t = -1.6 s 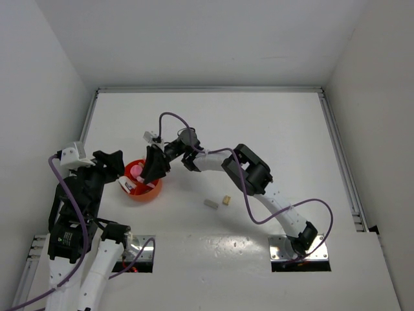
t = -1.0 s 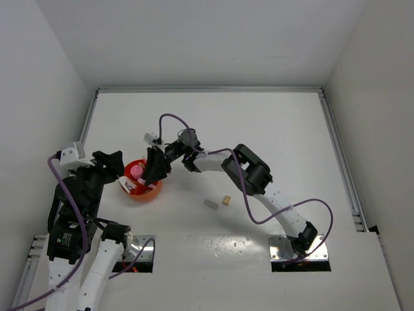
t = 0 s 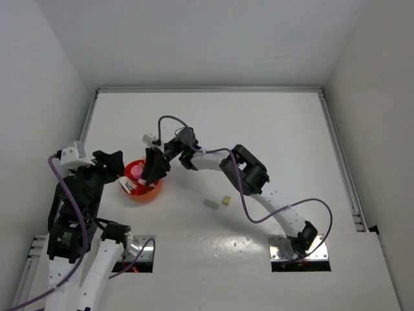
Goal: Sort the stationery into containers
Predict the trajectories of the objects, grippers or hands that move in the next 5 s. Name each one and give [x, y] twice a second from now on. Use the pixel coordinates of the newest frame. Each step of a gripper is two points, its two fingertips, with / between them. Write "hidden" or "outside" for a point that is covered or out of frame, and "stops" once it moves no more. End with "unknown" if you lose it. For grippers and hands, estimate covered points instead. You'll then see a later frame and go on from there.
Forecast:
robot's left gripper: [105, 155]/[121, 150] [105, 154]/[121, 149] [105, 154]/[121, 149] [109, 153]/[121, 150] [159, 154]/[163, 154] [177, 155]/[186, 156] [182, 139]/[192, 141] [166, 135]/[182, 135] [195, 180]/[202, 178] [203, 191]/[213, 185] [204, 203]/[214, 195]
robot's right gripper: [146, 184]/[143, 182] [146, 185]/[143, 182] [148, 187]/[142, 181] [155, 193]/[155, 193] [184, 163]/[174, 157] [206, 111]/[199, 106] [201, 74]/[194, 54] [218, 43]/[239, 31] [239, 102]/[251, 99] [238, 115]/[251, 112] [241, 113]/[255, 110]

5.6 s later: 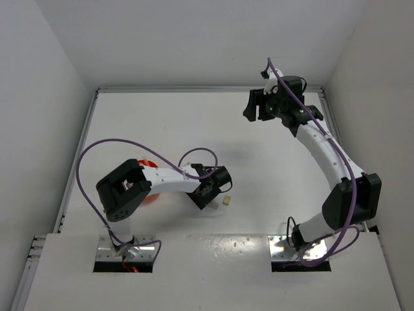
robot's left gripper: [204, 203]/[213, 195] [207, 201]/[210, 198] [174, 152]/[178, 149] [104, 145]/[108, 142] [114, 145]/[117, 143] [123, 158]/[127, 156] [124, 161]/[131, 157] [124, 148]/[124, 148] [211, 153]/[222, 156] [228, 186]/[240, 192] [224, 188]/[236, 193]
robot's right gripper: [245, 112]/[259, 110] [248, 110]/[262, 109] [248, 115]/[257, 113] [245, 117]/[254, 114] [247, 116]/[256, 114] [247, 116]/[256, 114] [247, 117]/[256, 114] [250, 116]/[255, 115] [251, 117]/[253, 116] [251, 118]/[260, 116] [253, 118]/[262, 116]

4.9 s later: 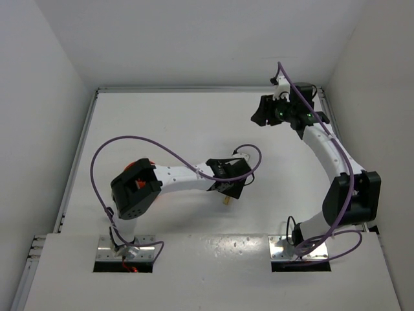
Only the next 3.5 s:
robot's left gripper: [224, 188]/[236, 193] [224, 195]/[234, 199] [225, 197]/[230, 198] [180, 145]/[185, 143] [130, 155]/[135, 152] [122, 165]/[126, 161] [126, 169]/[131, 164] [122, 167]/[128, 161]

